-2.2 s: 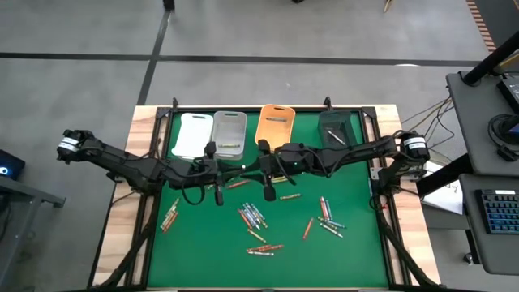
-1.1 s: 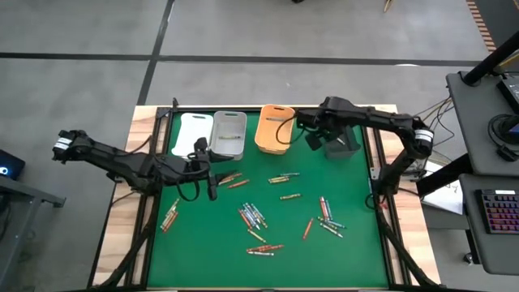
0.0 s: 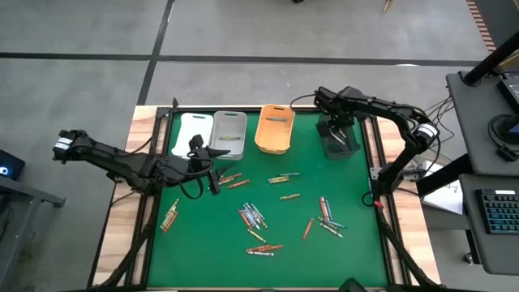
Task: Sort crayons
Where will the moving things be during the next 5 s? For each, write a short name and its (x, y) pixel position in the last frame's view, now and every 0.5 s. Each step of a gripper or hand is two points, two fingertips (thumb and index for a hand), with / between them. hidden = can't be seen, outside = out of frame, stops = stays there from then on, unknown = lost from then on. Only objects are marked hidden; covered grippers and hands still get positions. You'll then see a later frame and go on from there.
robot's left gripper: (230, 151)/(234, 161) (230, 151)/(234, 161) (230, 152)/(234, 162) (230, 152)/(234, 162) (230, 151)/(234, 162) (230, 151)/(233, 162) (229, 152)/(233, 162) (229, 152)/(233, 162) (228, 153)/(232, 163) (219, 145)/(224, 155) (217, 145)/(221, 155)
robot's right gripper: (338, 129)/(342, 127) (326, 133)/(329, 132) (349, 184)/(353, 182) (367, 184)/(371, 182) (364, 181)/(365, 181) (369, 182)/(369, 182) (366, 182)/(366, 182) (359, 178)/(359, 178) (363, 179)/(363, 179) (368, 181)/(368, 182) (367, 183)/(367, 183)

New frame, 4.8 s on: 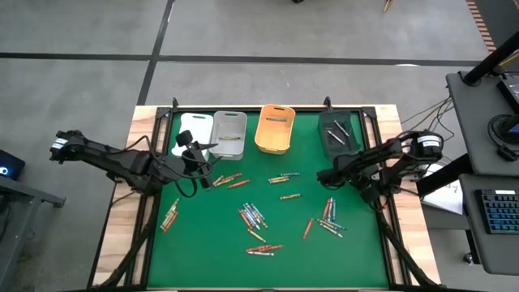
blue crayon: hidden hidden hidden hidden hidden hidden (358, 160) (348, 162) (336, 164) stops
robot's left gripper: (217, 145)/(222, 154) (217, 145)/(221, 154) (216, 145)/(221, 154) (216, 145)/(221, 154) (216, 145)/(220, 155) (216, 145)/(220, 155) (216, 145)/(220, 155) (216, 146)/(221, 155) (224, 160)/(227, 169) stops
robot's right gripper: (366, 183)/(366, 183) (369, 182)/(369, 182) (367, 181)/(367, 181) (372, 177)/(372, 177) (371, 181)/(371, 181) (361, 180)/(361, 180) (354, 162)/(355, 162) (332, 151)/(332, 150) (323, 157)/(323, 157) (330, 166)/(330, 166) (329, 171)/(329, 170)

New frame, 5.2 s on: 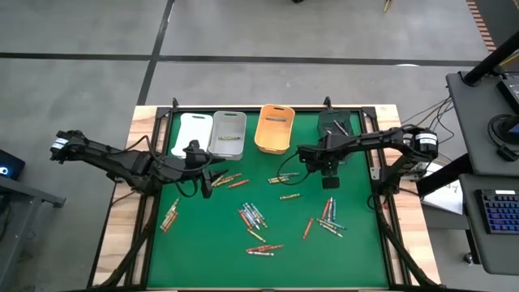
blue crayon: (336, 164) (336, 164) hidden hidden hidden hidden (333, 175) hidden hidden hidden hidden
passer-by's hand: outside outside outside outside (105, 63)/(112, 67) (64, 161)/(73, 163) (54, 245)/(61, 238) outside outside outside outside
robot's left gripper: (225, 160)/(228, 168) (225, 159)/(228, 168) (225, 158)/(228, 167) (225, 158)/(228, 167) (225, 158)/(228, 168) (225, 158)/(228, 168) (225, 158)/(228, 168) (225, 158)/(228, 168) (225, 158)/(229, 168) (225, 157)/(228, 166) (218, 151)/(221, 161)
robot's right gripper: (328, 171)/(327, 167) (330, 168)/(330, 162) (334, 168)/(334, 163) (332, 167)/(332, 162) (330, 168)/(329, 164) (329, 169)/(329, 168) (327, 173)/(328, 172) (322, 176)/(322, 175) (316, 174)/(316, 174) (280, 143)/(280, 143) (270, 121)/(270, 121)

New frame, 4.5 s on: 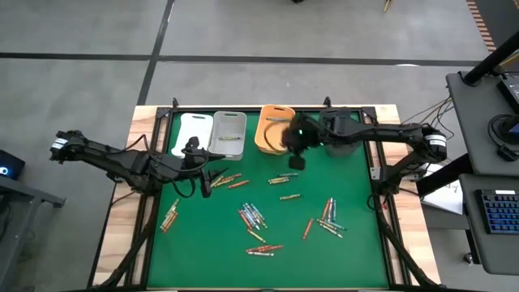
robot's left gripper: (225, 157)/(228, 166) (218, 151)/(221, 161) (217, 151)/(220, 161) (217, 155)/(220, 164) (207, 179)/(212, 185) (186, 212)/(193, 217) (172, 217)/(180, 223) (173, 215)/(180, 221) (175, 214)/(180, 218) (181, 218)/(186, 222) (190, 219)/(196, 223)
robot's right gripper: (280, 143)/(280, 143) (270, 121)/(270, 121) (270, 121)/(270, 120) (272, 121)/(273, 115) (269, 152)/(269, 148) (271, 188)/(270, 185) (267, 191)/(266, 188) stops

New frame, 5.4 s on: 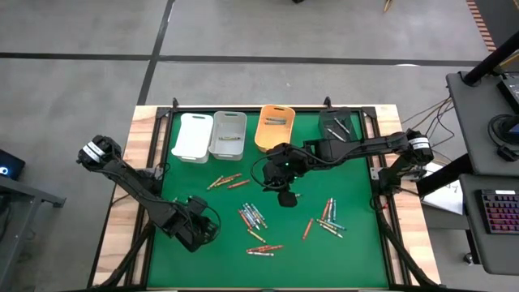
robot's left gripper: (205, 218)/(210, 222) (216, 226)/(221, 230) (215, 225)/(216, 227) (210, 207)/(210, 207) (198, 140)/(198, 140) (192, 119)/(192, 119) (194, 124)/(194, 124) (193, 120)/(194, 122) (192, 118)/(193, 121) (208, 122)/(210, 124) (225, 139)/(226, 143)
robot's right gripper: (264, 191)/(263, 188) (264, 191)/(263, 188) (264, 191)/(263, 188) (271, 192)/(270, 189) (279, 186)/(277, 183) (276, 151)/(276, 148) (276, 147)/(276, 144) (275, 146)/(275, 144) (275, 147)/(275, 144) (278, 160)/(279, 157) (289, 187)/(289, 184)

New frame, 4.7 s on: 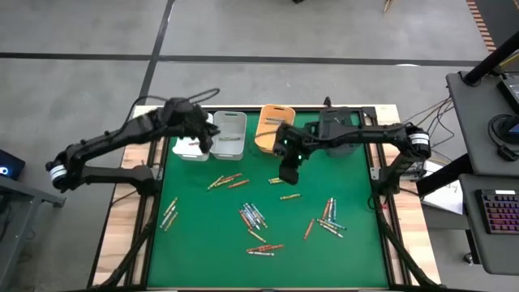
yellow crayon: (290, 196) hidden hidden hidden hidden hidden hidden hidden hidden hidden (230, 139)
robot's left gripper: (218, 129)/(220, 132) (227, 144)/(228, 148) (227, 144)/(229, 148) (227, 144)/(228, 148) (227, 144)/(229, 148) (226, 141)/(227, 145) (211, 127)/(213, 131) (202, 125)/(204, 129) (202, 126)/(204, 131) (197, 121)/(200, 125) (200, 122)/(203, 126)
robot's right gripper: (280, 173)/(281, 170) (292, 191)/(292, 188) (292, 198)/(292, 193) (294, 199)/(293, 195) (293, 198)/(293, 197) (282, 186)/(282, 186) (245, 152)/(245, 151) (233, 128)/(233, 128) (225, 122)/(225, 122) (229, 123)/(229, 123) (232, 129)/(232, 129)

